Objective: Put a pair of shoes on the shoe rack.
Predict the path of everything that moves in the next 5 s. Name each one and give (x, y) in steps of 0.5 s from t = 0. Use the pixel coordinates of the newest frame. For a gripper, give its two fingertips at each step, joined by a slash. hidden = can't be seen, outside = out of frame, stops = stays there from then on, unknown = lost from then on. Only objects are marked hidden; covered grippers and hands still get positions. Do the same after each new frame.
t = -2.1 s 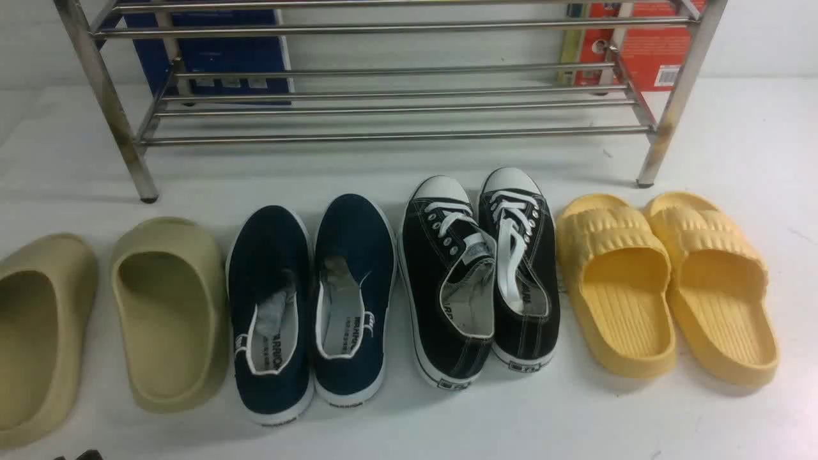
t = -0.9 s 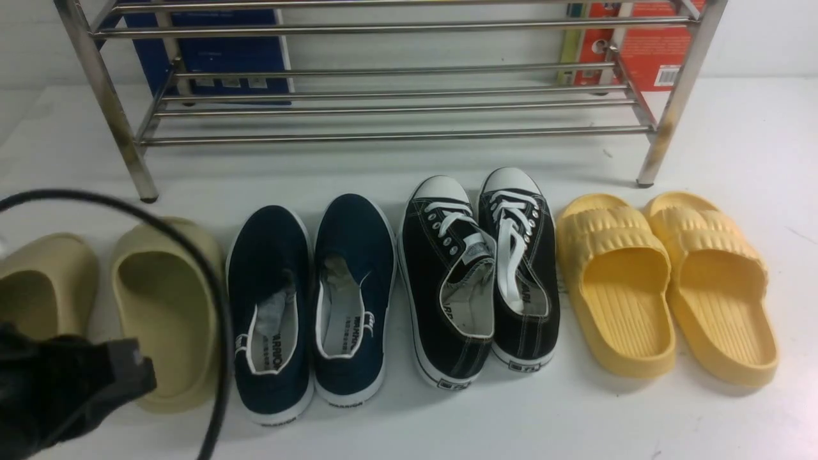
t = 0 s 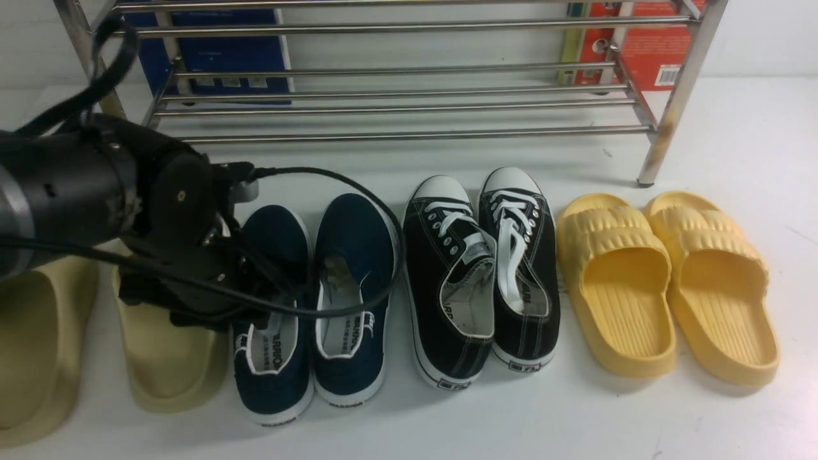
navy slip-on shoe: (271, 314) (272, 314) (266, 277) (259, 200) (256, 133) (256, 108) (256, 97) (256, 100) (257, 115) stops
robot's left gripper: (239, 307)/(272, 305) (258, 328)/(267, 328) (234, 273)/(239, 272) (234, 178)/(239, 178) (237, 115)/(241, 114) (237, 75)/(241, 74) (239, 91)/(243, 90) (232, 76)/(247, 72) (201, 63)/(228, 56) (279, 181)/(279, 181) (287, 187)/(287, 187)

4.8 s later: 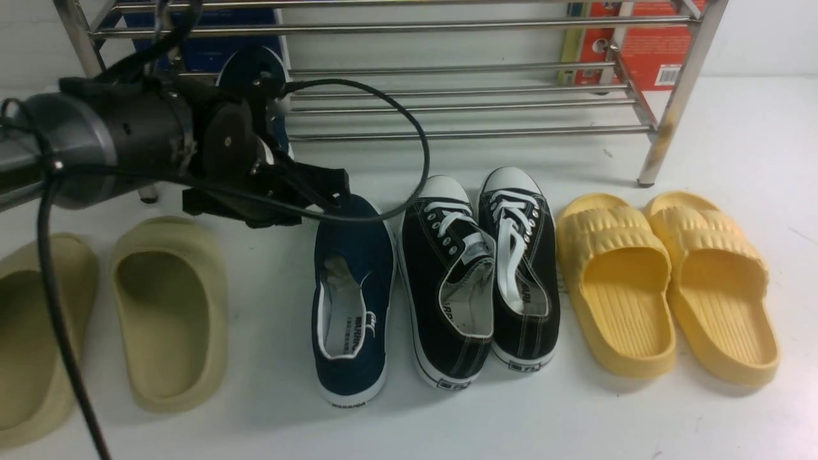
navy slip-on shoe: (353, 299) (353, 299) (353, 299) (353, 299) (353, 299) (353, 299) (353, 299) (353, 299) (353, 299) (352, 298) (352, 239)
robot's left gripper: (304, 203)/(304, 203) (266, 168)/(266, 168) (263, 138)/(263, 138) (259, 138)/(259, 138) (237, 134)/(237, 134) (300, 305)/(300, 305) (325, 305)/(359, 302) (335, 312)/(341, 311) (310, 292)/(347, 293) (329, 321)/(340, 320) (341, 204)/(342, 204)

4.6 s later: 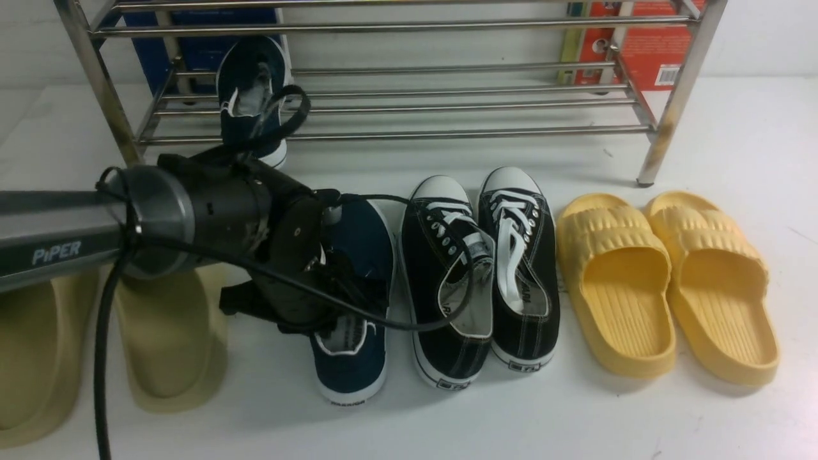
navy slip-on shoe: (351, 298) (353, 225) (354, 152) (350, 127) (337, 147) (336, 129) (344, 93) (328, 88) (330, 97) (334, 101) (336, 101)
robot's left gripper: (332, 317)/(333, 317) (339, 170)/(341, 170) (311, 156)/(312, 156) (325, 161)/(326, 161) (320, 184)/(321, 184) (322, 131)/(323, 131) (321, 108)/(322, 108) (305, 96)/(306, 96) (309, 95)/(313, 94) (299, 75)/(323, 71) (315, 98)/(332, 97)

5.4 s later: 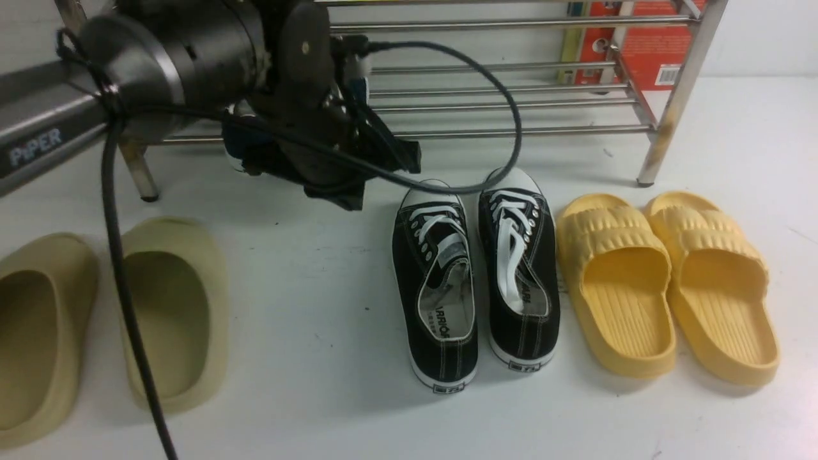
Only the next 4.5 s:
robot's left gripper: (364, 187)/(364, 187) (353, 168)/(353, 168) (356, 145)/(356, 145) (344, 154)/(344, 154) (244, 266)/(244, 266) (201, 371)/(201, 371) (111, 370)/(111, 370) (65, 455)/(65, 455) stops

